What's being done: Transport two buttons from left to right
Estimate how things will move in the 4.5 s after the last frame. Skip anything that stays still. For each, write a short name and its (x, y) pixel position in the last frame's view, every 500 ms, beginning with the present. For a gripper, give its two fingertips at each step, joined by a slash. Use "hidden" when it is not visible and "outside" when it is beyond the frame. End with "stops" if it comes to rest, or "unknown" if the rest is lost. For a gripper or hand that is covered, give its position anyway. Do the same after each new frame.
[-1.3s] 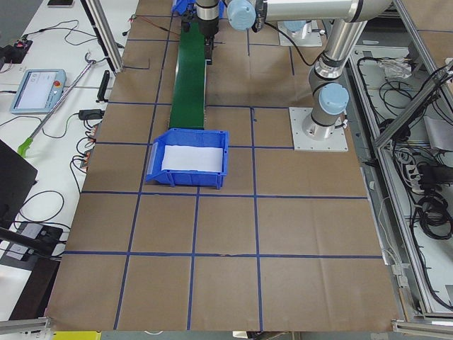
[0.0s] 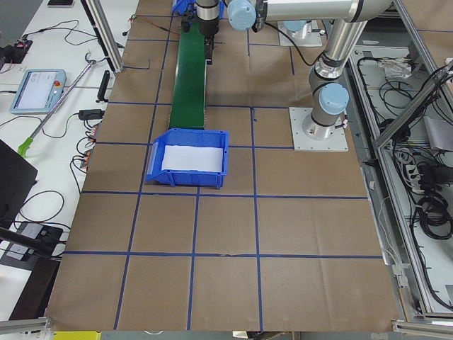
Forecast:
robot's right gripper: (195, 2)/outside outside outside outside outside outside outside outside stops

